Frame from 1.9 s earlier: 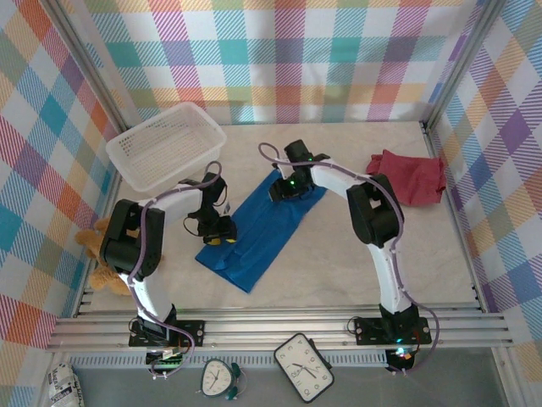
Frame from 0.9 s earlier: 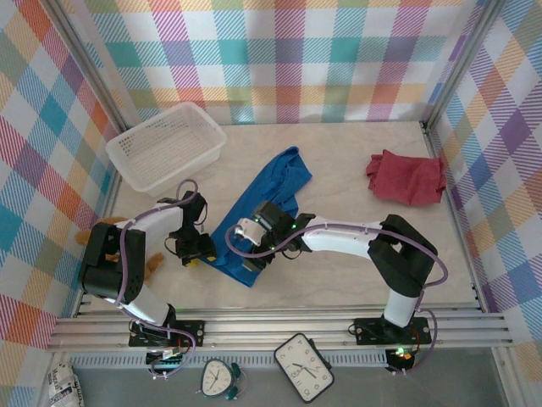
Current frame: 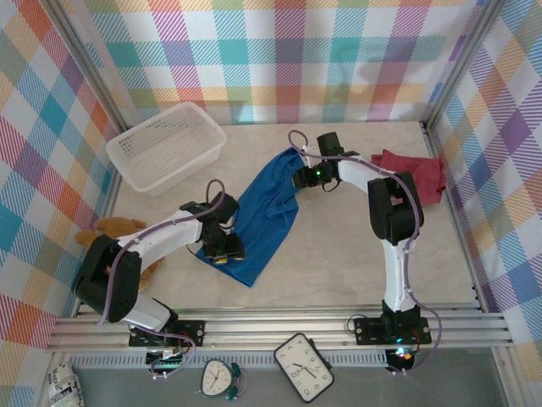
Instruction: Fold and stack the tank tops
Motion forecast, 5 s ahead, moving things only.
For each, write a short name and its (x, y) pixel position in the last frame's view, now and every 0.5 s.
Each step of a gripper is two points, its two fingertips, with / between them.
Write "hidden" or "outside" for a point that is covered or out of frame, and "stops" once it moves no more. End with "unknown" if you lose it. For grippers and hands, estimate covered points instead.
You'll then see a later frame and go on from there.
blue tank top: (257, 218) (258, 217) (257, 220) (256, 222) (257, 222) (260, 219) (264, 216) (271, 206) (276, 198) stops
robot's left gripper: (226, 260)/(239, 258) (232, 268)/(242, 267) (215, 271)/(227, 272) (209, 259)/(225, 258) (186, 252)/(202, 247) (191, 255)/(202, 251) (197, 253)/(197, 253) (217, 209)/(217, 209) (242, 188)/(242, 188) (247, 184)/(253, 182) (246, 173)/(258, 170)
robot's right gripper: (295, 182)/(304, 180) (305, 177)/(314, 176) (319, 170)/(330, 171) (318, 176)/(331, 176) (235, 247)/(244, 234) (219, 288)/(224, 272) (224, 276)/(225, 275) (248, 238)/(249, 238) (273, 215)/(274, 215) (282, 206)/(284, 206) (295, 193)/(304, 191)

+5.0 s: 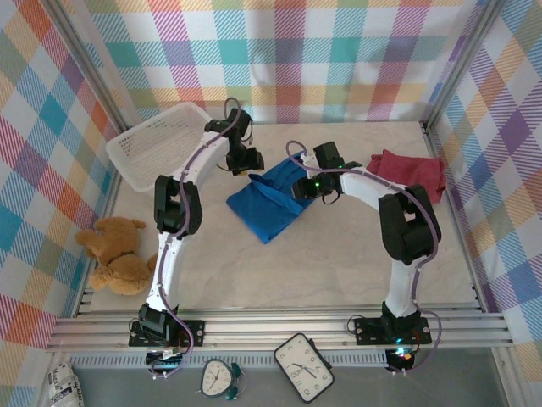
blue tank top: (279, 196) (279, 196) (279, 196) (278, 198) (273, 204) (252, 220) (252, 221) (257, 211) (262, 207) stops
robot's left gripper: (246, 173)/(258, 170) (229, 186)/(244, 184) (222, 204)/(236, 201) (228, 204)/(234, 203) (225, 203)/(226, 203) (209, 204)/(209, 204) (219, 188)/(219, 188) (240, 175)/(241, 175) (254, 173)/(261, 171) (249, 170)/(261, 168) (234, 196)/(246, 195)
robot's right gripper: (295, 193)/(304, 190) (271, 223)/(280, 212) (252, 247)/(258, 231) (257, 239)/(259, 233) (255, 244)/(255, 243) (235, 254)/(235, 253) (253, 226)/(253, 225) (272, 212)/(273, 212) (288, 208)/(290, 208) (301, 208)/(307, 208) (275, 217)/(285, 214)

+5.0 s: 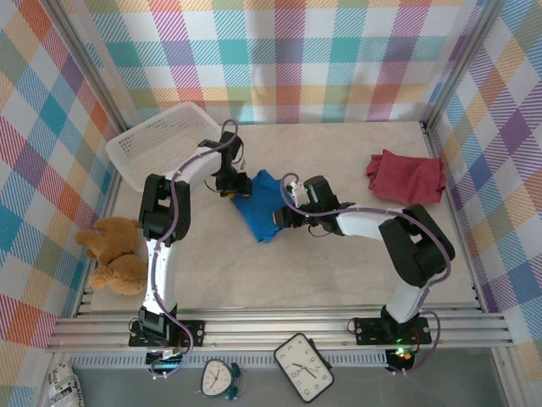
blue tank top: (263, 206) (265, 209) (273, 209) (271, 209) (268, 207) (282, 203) (317, 190) (346, 172) (366, 163) (385, 170) (397, 177)
robot's left gripper: (234, 196)/(246, 195) (233, 214)/(245, 212) (237, 219)/(252, 217) (238, 206)/(251, 205) (242, 210)/(249, 209) (259, 210)/(260, 210) (310, 185)/(311, 185) (335, 172)/(336, 172) (353, 165)/(354, 165) (367, 171)/(371, 171) (358, 169)/(370, 170)
robot's right gripper: (276, 216)/(285, 213) (278, 213)/(288, 210) (296, 202)/(308, 198) (287, 220)/(301, 217) (279, 215)/(290, 212) (293, 211)/(294, 211) (339, 181)/(341, 180) (368, 171)/(370, 171) (384, 154)/(386, 153) (407, 165)/(409, 165) (416, 182)/(419, 181)

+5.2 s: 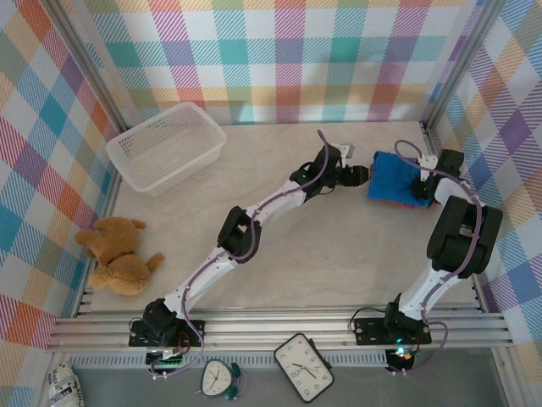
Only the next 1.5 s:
robot's left gripper: (354, 172)/(367, 172) (343, 162)/(360, 165) (300, 165)/(320, 169) (245, 168)/(268, 169)
robot's right gripper: (418, 189)/(426, 188) (429, 177)/(448, 179) (398, 157)/(418, 158) (385, 168)/(405, 167)

